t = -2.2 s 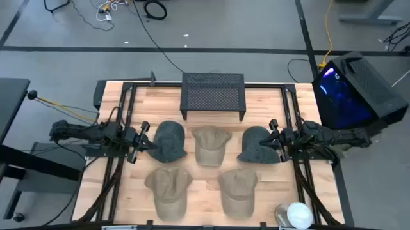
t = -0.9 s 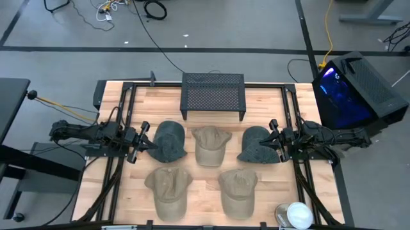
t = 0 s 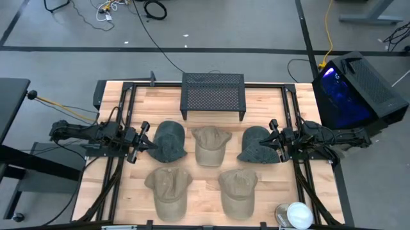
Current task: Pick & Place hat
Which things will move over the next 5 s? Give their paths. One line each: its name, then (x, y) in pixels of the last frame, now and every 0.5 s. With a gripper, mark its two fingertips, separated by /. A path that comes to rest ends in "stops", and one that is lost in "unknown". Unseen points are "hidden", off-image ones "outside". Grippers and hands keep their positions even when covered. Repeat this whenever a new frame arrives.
robot's right gripper: (259, 144)/(259, 143) (259, 144)/(259, 143) (259, 144)/(259, 143) (259, 144)/(259, 143) (259, 144)/(259, 143) (260, 143)/(259, 142) (260, 142)/(260, 140) (262, 138)/(262, 136) (266, 129)/(266, 128) (269, 120)/(269, 119) (269, 116)/(269, 115)

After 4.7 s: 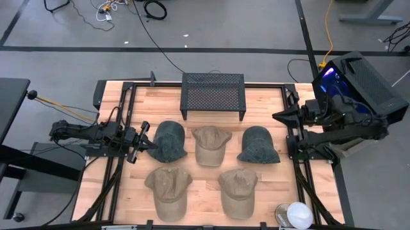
robot's right gripper: (271, 117)/(271, 116) (268, 117)/(267, 115) (266, 120)/(265, 119) (265, 121)/(265, 120) (265, 122)/(265, 120) (267, 121)/(267, 119) (265, 126)/(265, 125) (262, 129)/(262, 128) (267, 133)/(267, 131) (272, 140)/(266, 134) (272, 141)/(265, 139)

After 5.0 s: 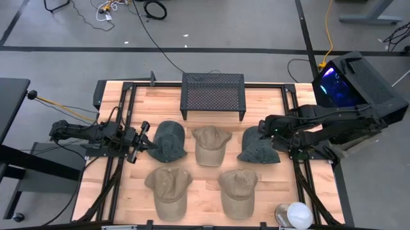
dark green baseball cap: (258, 146) (258, 146) (258, 146) (259, 146) (259, 145) (259, 145) (257, 144) (251, 128) (245, 112) (240, 98) (233, 89)
robot's right gripper: (272, 141)/(265, 139) (269, 148)/(262, 146) (268, 153)/(261, 152) (266, 151)/(259, 150) (270, 149)/(263, 148) (265, 149)/(264, 149) (265, 149)/(264, 148) (258, 140)/(258, 140) (249, 108)/(249, 107) (244, 89)/(244, 89) (238, 80)/(238, 80)

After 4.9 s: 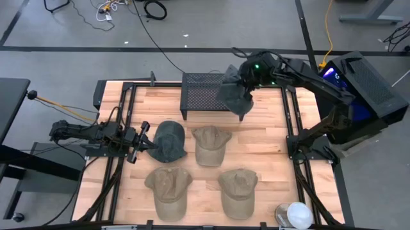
dark green baseball cap: (234, 91) (231, 81) (229, 79) (227, 76) (225, 74) (224, 75) stops
robot's right gripper: (238, 82)/(238, 82) (237, 73)/(237, 72) (231, 71)/(231, 70) (230, 66)/(230, 66) (230, 65)/(231, 65) (229, 66)/(229, 66) stops

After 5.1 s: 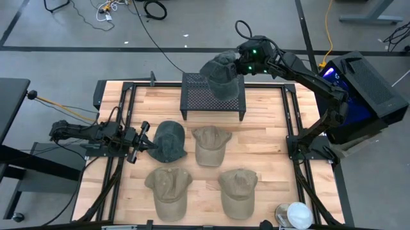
dark green baseball cap: (221, 75) (227, 79) (230, 82) (231, 90) stops
robot's right gripper: (227, 65)/(227, 65) (233, 70)/(233, 70) (236, 70)/(236, 70) (232, 81)/(232, 81) (230, 79)/(230, 79) (229, 75)/(229, 75) (229, 76)/(229, 76) stops

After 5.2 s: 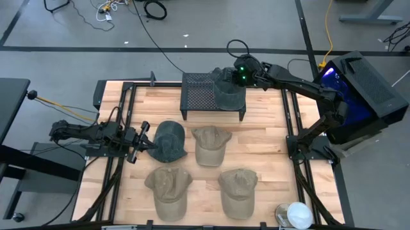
robot's right gripper: (231, 78)/(231, 78) (230, 77)/(233, 78) (226, 79)/(232, 79) (223, 75)/(228, 74) (218, 92)/(222, 88) (217, 134)/(219, 127) (227, 167)/(227, 160) (230, 174)/(229, 167) (233, 176)/(233, 169) (241, 176)/(240, 166) (243, 175)/(242, 166)

